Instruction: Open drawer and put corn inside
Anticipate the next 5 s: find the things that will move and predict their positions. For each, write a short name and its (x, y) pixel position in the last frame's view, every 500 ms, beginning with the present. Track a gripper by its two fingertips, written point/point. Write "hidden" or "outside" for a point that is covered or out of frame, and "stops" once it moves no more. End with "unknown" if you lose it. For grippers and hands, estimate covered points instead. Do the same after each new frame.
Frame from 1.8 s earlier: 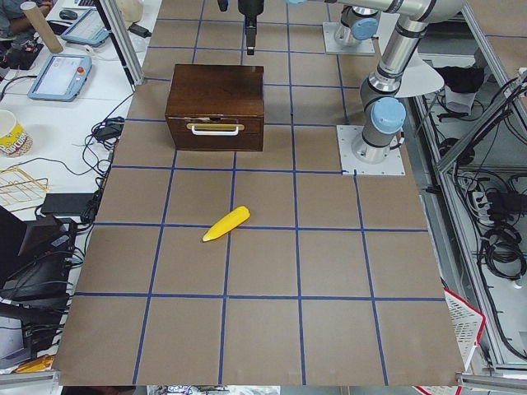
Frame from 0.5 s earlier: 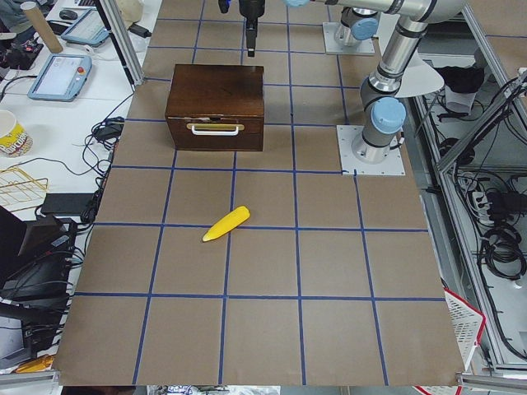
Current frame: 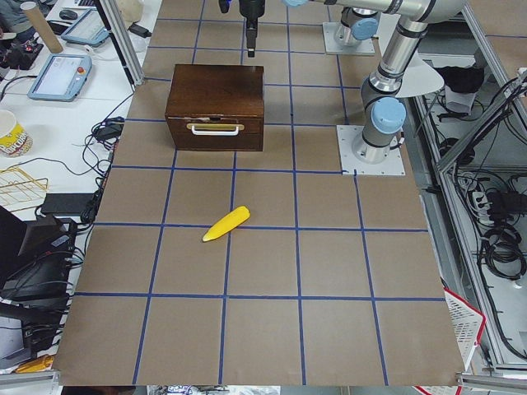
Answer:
robot's left gripper: (251, 58)/(252, 42) (250, 59)/(251, 42) (247, 60)/(247, 44) (236, 67)/(237, 51) (228, 93)/(229, 75) (226, 121)/(226, 100) (222, 138)/(224, 116) (219, 146)/(221, 124) (215, 150)/(216, 128) stops

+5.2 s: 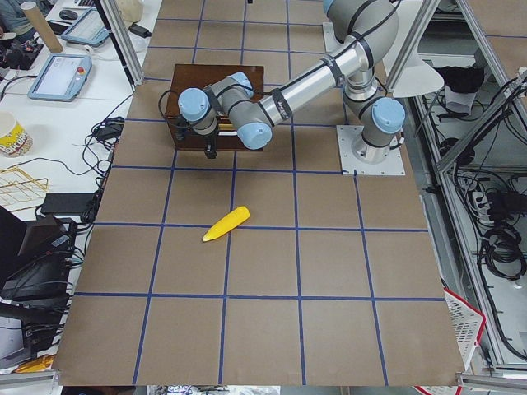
robot's left gripper: (215, 154)/(216, 131) (215, 153)/(215, 130) (216, 154)/(216, 132) (218, 156)/(218, 133) (218, 156)/(218, 134) (218, 157)/(218, 135) (217, 157)/(218, 135) (217, 158)/(218, 135) (217, 160)/(218, 137) (218, 165)/(218, 142) (219, 167)/(218, 144)

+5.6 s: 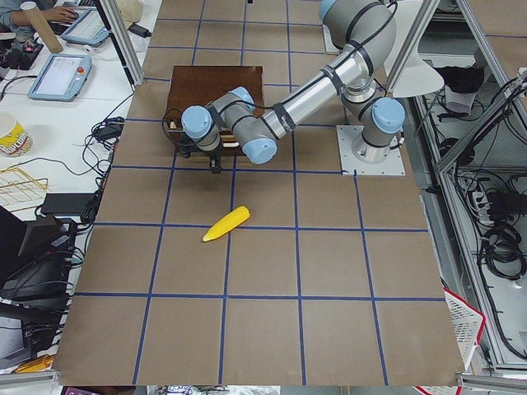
robot's left gripper: (220, 168)/(219, 146) (220, 170)/(220, 147) (220, 171)/(220, 149) (221, 177)/(220, 155) (221, 179)/(221, 156) (222, 182)/(221, 159) (222, 184)/(221, 161) (223, 186)/(222, 162) (221, 185)/(220, 161) (214, 184)/(213, 160) (215, 208)/(213, 184)

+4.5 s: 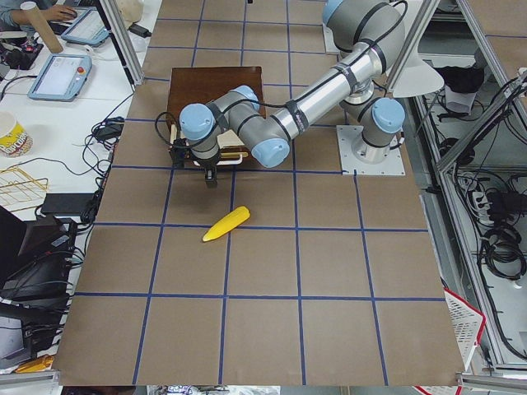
yellow corn cob: (227, 224) (227, 224) (227, 224) (227, 224) (227, 224) (227, 224) (226, 224) (220, 211) (208, 174) (200, 145) (203, 135)
robot's left gripper: (214, 184)/(213, 160) (215, 207)/(213, 183) (221, 225)/(219, 202) (229, 231)/(225, 209) (228, 235)/(225, 213) (228, 235)/(225, 217) (226, 231)/(225, 222) (220, 221)/(219, 214) (206, 186)/(206, 179) (196, 144)/(198, 137) (201, 131)/(203, 125)

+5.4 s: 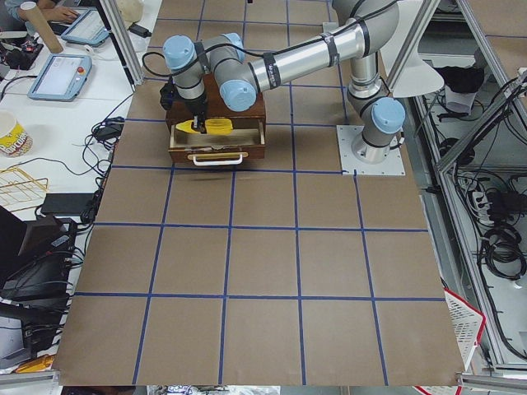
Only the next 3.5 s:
yellow corn cob: (206, 126) (206, 134) (206, 142) stops
robot's left gripper: (205, 133)/(206, 126) (205, 138)/(207, 125) (204, 136)/(207, 115) (211, 104)/(215, 84) (229, 61)/(233, 44) (242, 58)/(245, 43) (241, 60)/(245, 44) (240, 62)/(243, 46)

